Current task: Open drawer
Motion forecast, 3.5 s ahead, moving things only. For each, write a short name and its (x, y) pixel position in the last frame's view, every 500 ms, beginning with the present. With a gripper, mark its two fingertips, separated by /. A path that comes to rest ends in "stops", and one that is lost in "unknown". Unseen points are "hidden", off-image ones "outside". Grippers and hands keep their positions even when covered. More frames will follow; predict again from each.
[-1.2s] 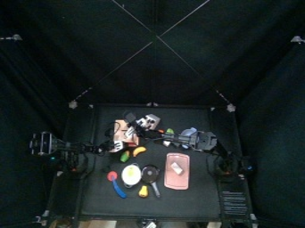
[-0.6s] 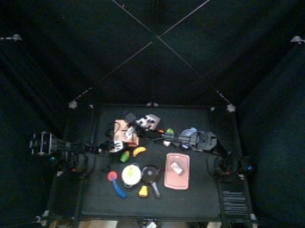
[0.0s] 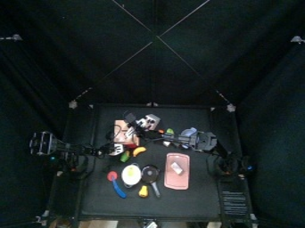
wooden drawer with red front: (125, 139) (125, 144) (125, 147) (125, 148) stops
green toy corn: (125, 156) (125, 159) (125, 162) (125, 163) stops
left gripper: (127, 149)/(126, 147) (125, 154)/(125, 152) (123, 157)/(123, 155) (123, 158)/(123, 157) (123, 160)/(123, 158) (122, 161)/(123, 159) stops

